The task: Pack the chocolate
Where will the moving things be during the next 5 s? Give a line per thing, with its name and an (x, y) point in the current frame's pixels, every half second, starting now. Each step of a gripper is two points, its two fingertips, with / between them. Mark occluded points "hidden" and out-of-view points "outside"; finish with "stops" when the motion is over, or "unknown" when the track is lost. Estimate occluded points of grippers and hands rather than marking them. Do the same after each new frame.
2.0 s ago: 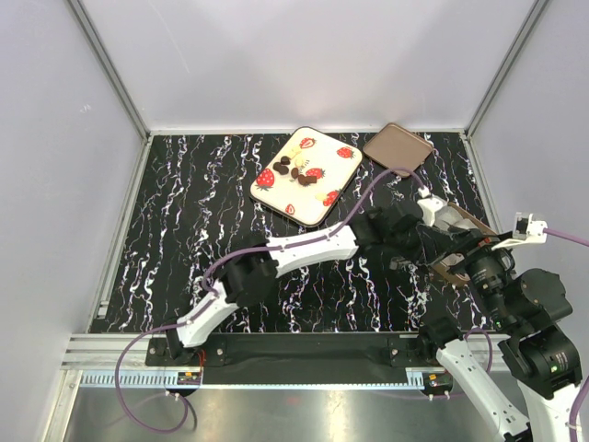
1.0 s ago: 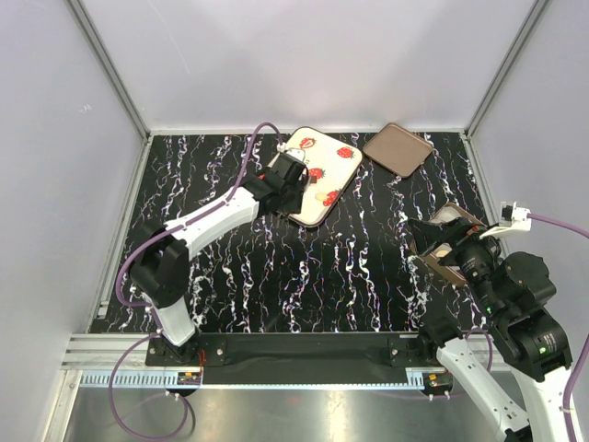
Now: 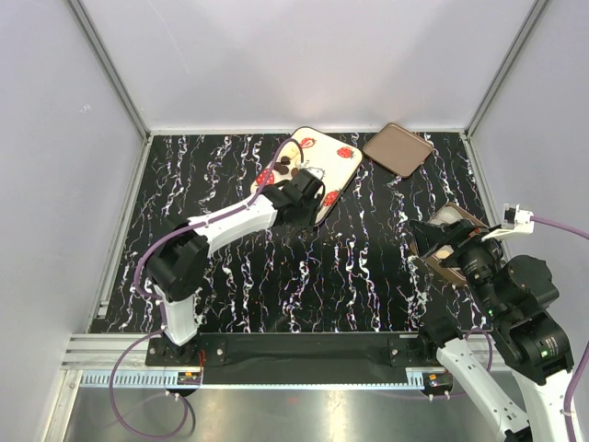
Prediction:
metal tongs: (306, 216) (307, 216) (309, 212) (313, 203) (364, 209) (407, 228) (419, 241) (423, 246) stops
white oval chocolate: hidden hidden hidden hidden (424, 193) (440, 209) hidden hidden hidden hidden hidden
robot's left gripper: (298, 222)/(310, 226) (301, 221)/(312, 225) (301, 219)/(310, 222) (301, 211)/(310, 214) (353, 209)/(362, 212) (403, 241)/(411, 245) (420, 242)/(427, 247) (421, 250)/(428, 255) stops
robot's right gripper: (411, 220)/(439, 224) (412, 220)/(440, 224) (412, 221)/(441, 224) (413, 221)/(441, 225) (414, 221)/(442, 225) (417, 225)/(445, 228) (419, 225)/(447, 228) stops

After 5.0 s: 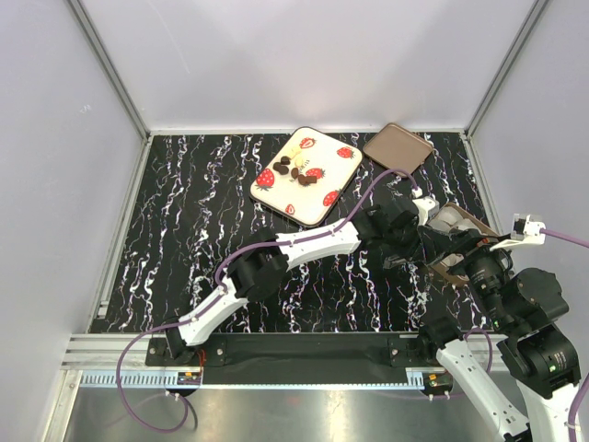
metal tongs: (423, 250) (423, 249) (423, 248) (423, 247) (413, 238) (370, 203) (292, 192) (293, 199) (294, 195) (338, 192) (388, 218)
brown chocolate piece: (304, 180) (304, 180) (304, 180) (304, 180) (304, 180) hidden (304, 180) (304, 180) hidden (380, 168) (417, 199)
robot's left gripper: (416, 251)/(424, 257) (416, 251)/(425, 257) (416, 250)/(425, 256) (416, 248)/(425, 255) (414, 247)/(424, 254) (382, 211)/(392, 216) (283, 201)/(295, 202) (283, 208)/(295, 209) (287, 204)/(295, 205) (311, 194)/(319, 195) (390, 224)/(397, 228)
robot's right gripper: (420, 226)/(450, 229) (420, 226)/(450, 229) (420, 226)/(450, 229) (420, 226)/(450, 229) (420, 226)/(450, 229) (419, 225)/(449, 229) (405, 219)/(434, 224) (406, 218)/(435, 223) (407, 219)/(437, 224) stops

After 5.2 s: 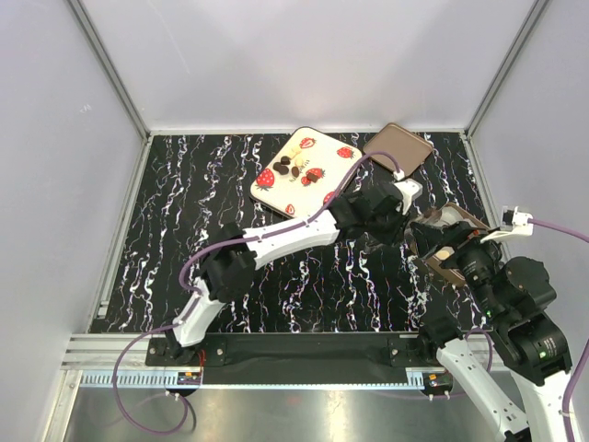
metal tongs: (405, 231) (407, 239) (408, 243) (408, 239) (404, 233) (382, 247) (359, 261) (347, 271) (351, 272) stops
brown chocolate piece: (436, 215) hidden hidden hidden hidden hidden hidden hidden hidden hidden (437, 231)
robot's left gripper: (396, 233)/(402, 238) (400, 241)/(406, 246) (401, 242)/(409, 248) (399, 237)/(408, 244) (401, 225)/(411, 232) (342, 240)/(353, 245) (332, 256)/(350, 261) (332, 270)/(360, 274) (300, 231)/(329, 228) (241, 242)/(269, 235) (233, 251)/(260, 245)
robot's right gripper: (412, 222)/(441, 226) (415, 221)/(444, 226) (415, 221)/(445, 225) (415, 221)/(445, 225) (415, 221)/(444, 226) (408, 217)/(437, 227) (396, 221)/(424, 233) (392, 230)/(421, 243) (380, 227)/(410, 245) (342, 261)/(372, 274) (334, 273)/(364, 286)

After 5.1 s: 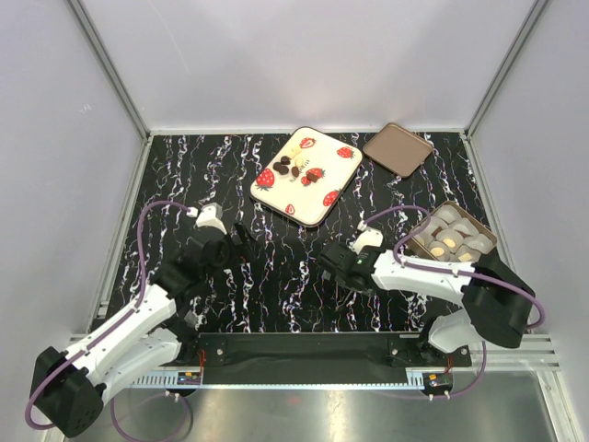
metal tongs: (352, 273) (352, 273) (350, 273) (348, 273) (339, 246) (325, 215) (321, 195) (323, 187) (324, 186) (352, 190) (389, 195)
robot's right gripper: (334, 273)/(364, 285) (330, 270)/(360, 280) (333, 272)/(362, 281) (335, 269)/(362, 277) (345, 264)/(364, 268) (319, 218)/(338, 217) (313, 204)/(327, 201) (320, 194)/(333, 188) (321, 195)/(333, 189) (325, 195)/(336, 189) (343, 194)/(350, 192)

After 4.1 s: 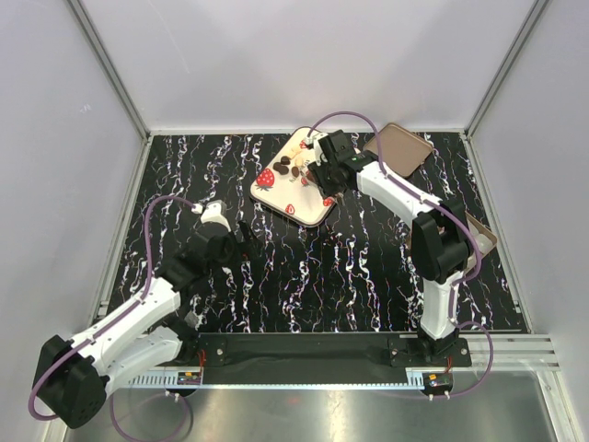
metal tongs: (324, 186) (362, 191) (399, 197) (436, 207) (450, 242) (450, 244) (449, 247) (448, 242) (432, 198) (373, 175) (317, 175)
brown square chocolate: (311, 176) hidden hidden hidden hidden hidden hidden hidden hidden hidden (479, 247)
robot's left gripper: (234, 250)/(262, 244) (235, 251)/(263, 245) (238, 250)/(266, 245) (249, 252)/(275, 248) (256, 259)/(281, 256) (256, 259)/(282, 256) (254, 258)/(280, 255) (253, 256)/(279, 254) (251, 247)/(278, 245) (243, 237)/(272, 238) (221, 229)/(254, 231)
robot's right gripper: (323, 194)/(334, 188) (327, 194)/(335, 190) (356, 190)/(365, 189) (439, 210)/(447, 214) (461, 241)/(469, 247) (459, 240)/(466, 245) (456, 245)/(465, 251) (456, 242)/(467, 249) (441, 197)/(453, 204) (362, 174)/(375, 177) (307, 178)/(320, 177)

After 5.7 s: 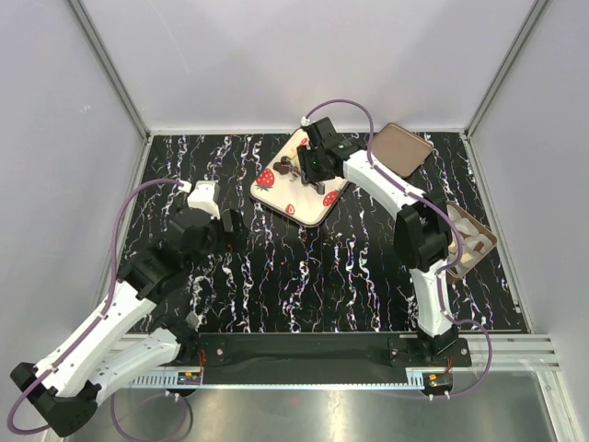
metal tongs: (306, 178) (309, 186) (312, 189) (333, 189) (423, 205) (443, 225) (445, 234) (446, 237) (448, 232) (455, 213) (390, 189)
dark oval chocolate: (295, 172) (296, 172) (297, 171) hidden hidden hidden hidden hidden hidden (456, 230) hidden
robot's right gripper: (303, 182)/(316, 180) (304, 191)/(316, 189) (307, 195)/(316, 193) (319, 189)/(328, 188) (406, 200)/(416, 202) (439, 222)/(448, 227) (443, 234)/(452, 240) (445, 236)/(455, 242) (445, 234)/(456, 241) (449, 222)/(461, 230) (413, 182)/(426, 188)

